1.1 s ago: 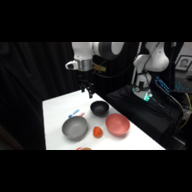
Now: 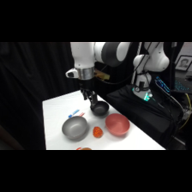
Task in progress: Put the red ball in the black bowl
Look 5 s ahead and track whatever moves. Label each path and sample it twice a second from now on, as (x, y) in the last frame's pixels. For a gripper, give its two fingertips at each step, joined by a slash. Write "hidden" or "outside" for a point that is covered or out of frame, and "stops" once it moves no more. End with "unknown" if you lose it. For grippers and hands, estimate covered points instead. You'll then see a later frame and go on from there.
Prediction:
red spiky ball: (97, 132) (97, 132) (97, 132) (97, 132) (97, 132) (97, 132) (97, 132) (98, 131) (97, 123) (97, 113) (98, 105)
gripper: (86, 99)/(93, 106) (86, 106)/(92, 114) (90, 113)/(96, 122) (93, 118)/(100, 128) (93, 123)/(99, 133) (93, 127)/(98, 135) (96, 131)/(97, 134) (98, 131)/(99, 131) (96, 122)/(97, 123) (97, 112)/(97, 113) (98, 104)/(98, 104)

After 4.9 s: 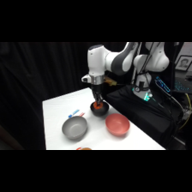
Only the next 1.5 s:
red spiky ball: (98, 105) (98, 102) (98, 103) (98, 110)

